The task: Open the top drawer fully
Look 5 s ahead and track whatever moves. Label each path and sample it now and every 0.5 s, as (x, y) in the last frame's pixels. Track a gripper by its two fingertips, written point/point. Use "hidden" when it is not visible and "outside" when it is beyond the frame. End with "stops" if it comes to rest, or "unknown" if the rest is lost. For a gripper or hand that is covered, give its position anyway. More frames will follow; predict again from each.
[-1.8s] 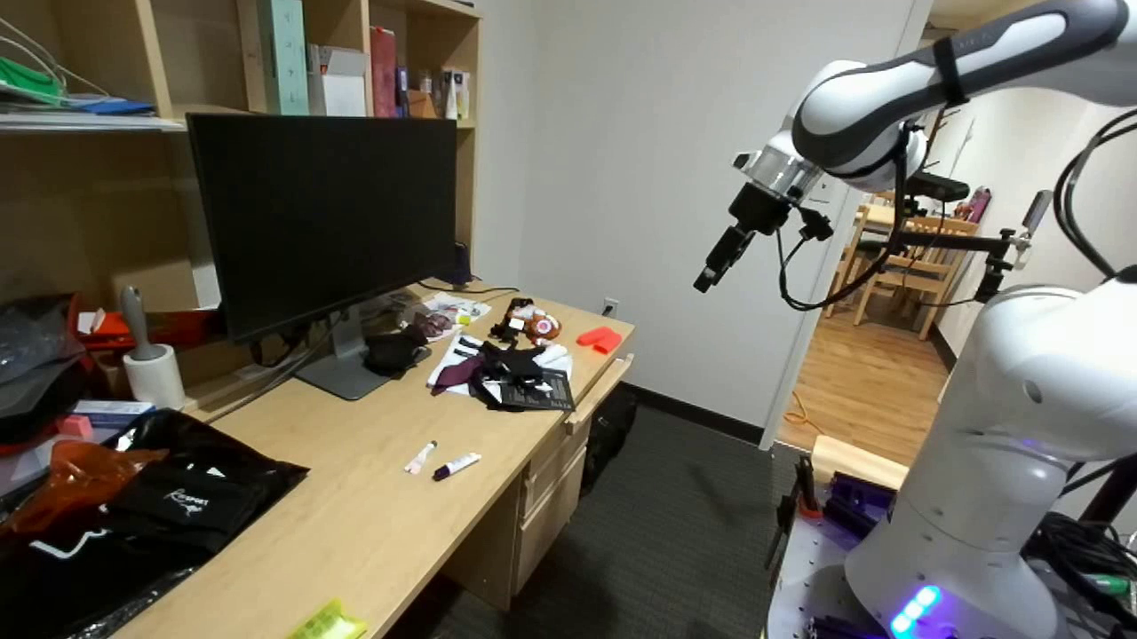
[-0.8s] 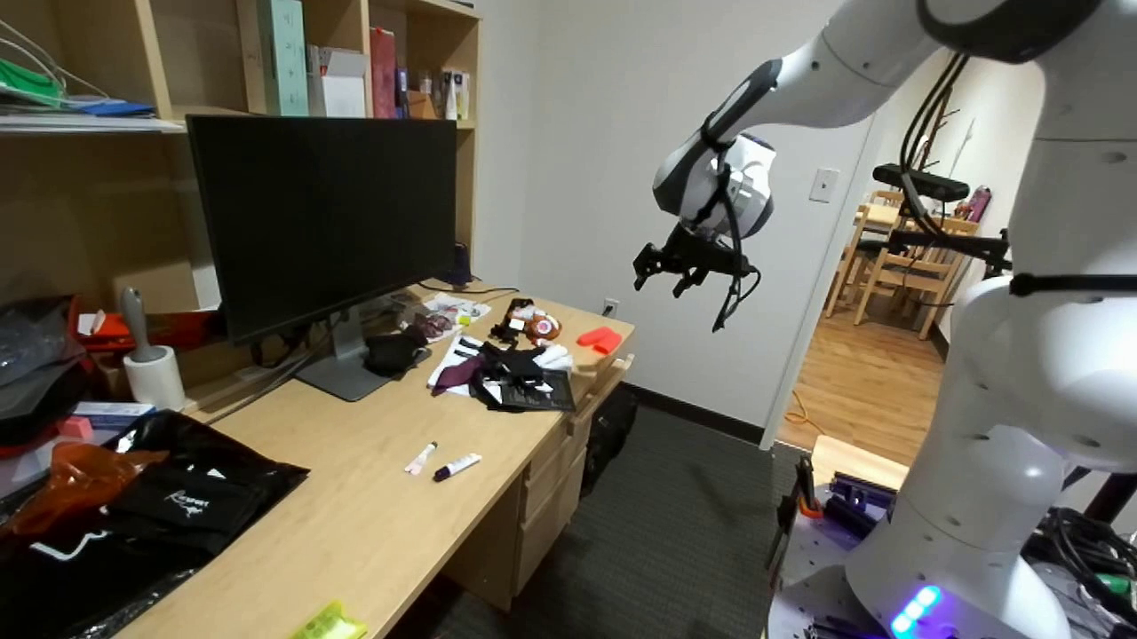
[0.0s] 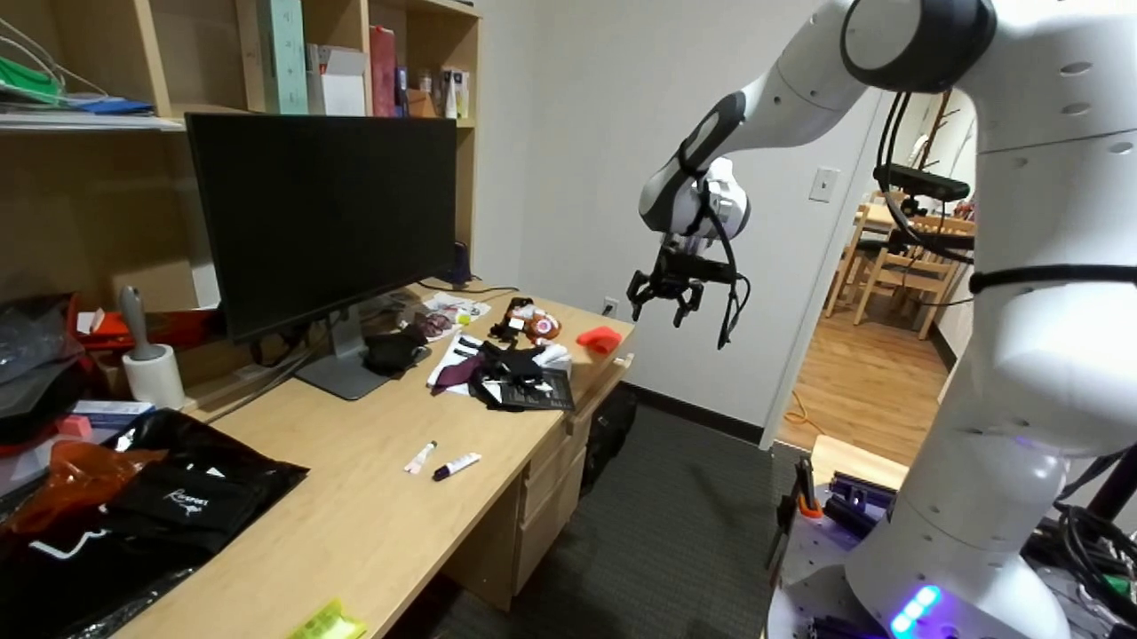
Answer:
gripper: (675, 325)/(637, 320) (669, 337)/(633, 324) (671, 344)/(641, 328) (675, 358)/(647, 341) (678, 373)/(652, 356) (670, 368)/(644, 352) (671, 376)/(644, 361) (661, 365)/(634, 350) (657, 369)/(630, 355) (664, 372)/(636, 359) (703, 378)/(674, 365)

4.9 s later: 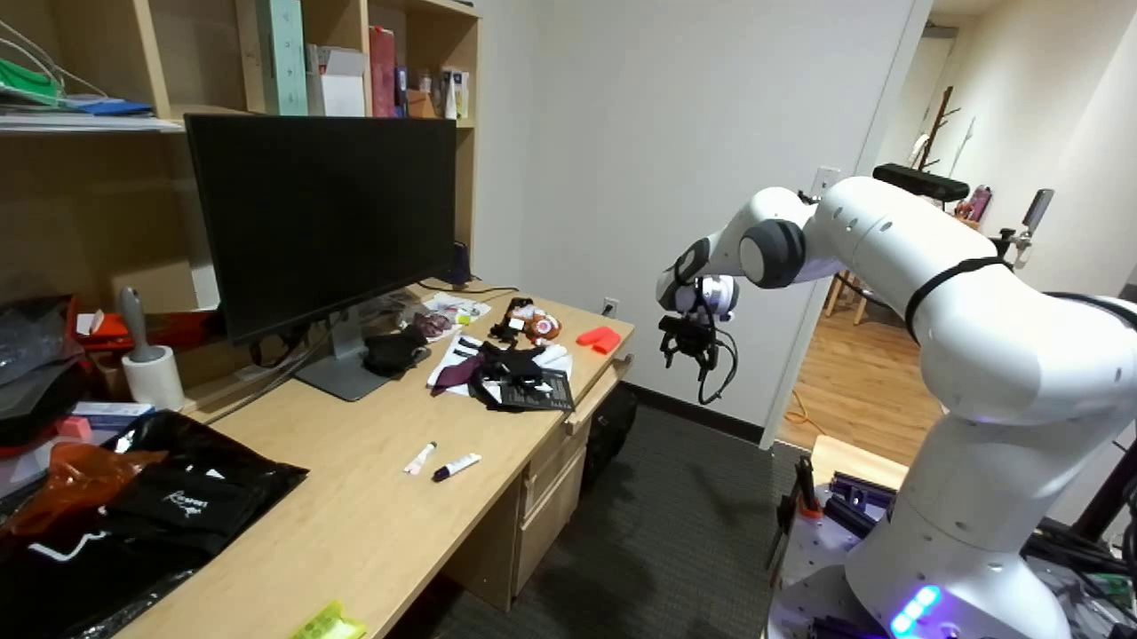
shallow light wooden drawer: (560, 376) (560, 376) (560, 376) (560, 376) (560, 376) (560, 376) (560, 376) (560, 376) (562, 377) (583, 386) (599, 392)
gripper: (700, 380)/(671, 368) (688, 360)/(660, 345) (662, 362)/(634, 347) (651, 367)/(623, 352) (660, 368)/(632, 354) (665, 377)/(637, 362) (660, 377)/(632, 363) (658, 377)/(631, 363) (660, 378)/(632, 363) (681, 390)/(652, 377) (704, 394)/(674, 382)

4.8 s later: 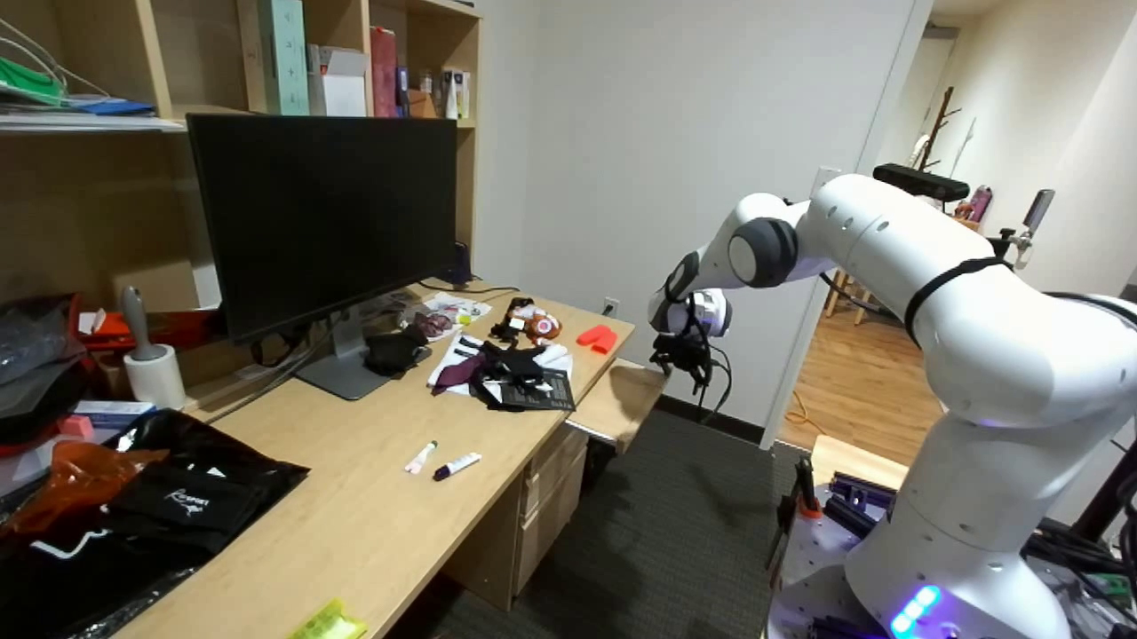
gripper: (695, 393)/(665, 381) (736, 379)/(705, 368) (744, 355)/(711, 343) (677, 347)/(645, 335) (650, 368)/(616, 359) (670, 371)/(637, 361) (686, 381)/(652, 371) (670, 397)/(634, 391) (656, 397)/(619, 391) (661, 412)/(622, 403) (661, 445)/(620, 433)

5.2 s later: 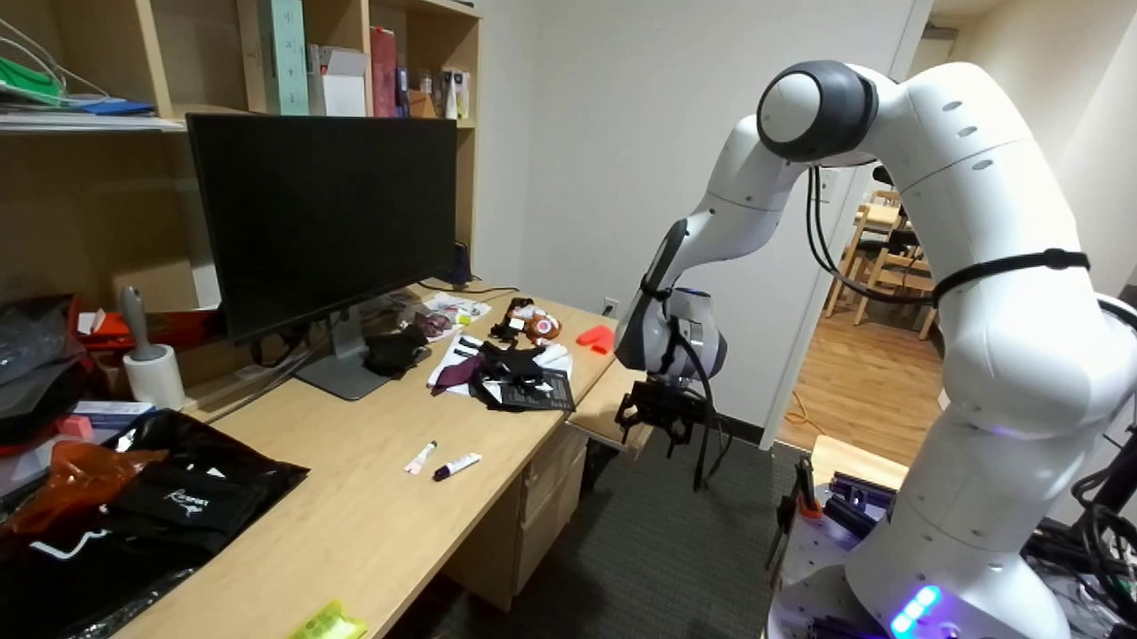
shallow light wooden drawer: (604, 394) (604, 394) (604, 394) (604, 394) (604, 394) (604, 394) (604, 394) (604, 394) (608, 396) (618, 399) (636, 407)
gripper: (666, 455)/(625, 442) (682, 466)/(641, 450) (710, 480)/(668, 465) (697, 475)/(655, 459) (670, 451)/(631, 435) (661, 436)/(622, 423) (663, 449)/(624, 434) (660, 459)/(622, 441) (670, 467)/(631, 450) (682, 472)/(642, 456) (711, 489)/(668, 475)

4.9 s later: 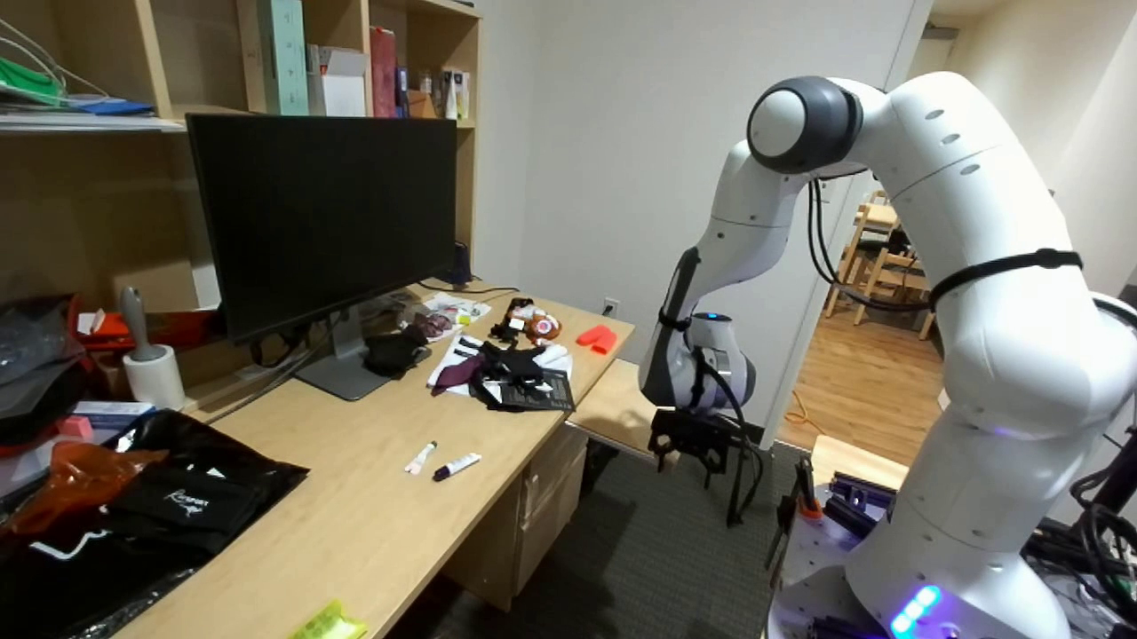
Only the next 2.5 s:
gripper: (704, 485)/(662, 470) (705, 484)/(662, 468) (670, 460)/(629, 444) (657, 415)/(617, 409) (659, 358)/(627, 361) (672, 329)/(653, 342)

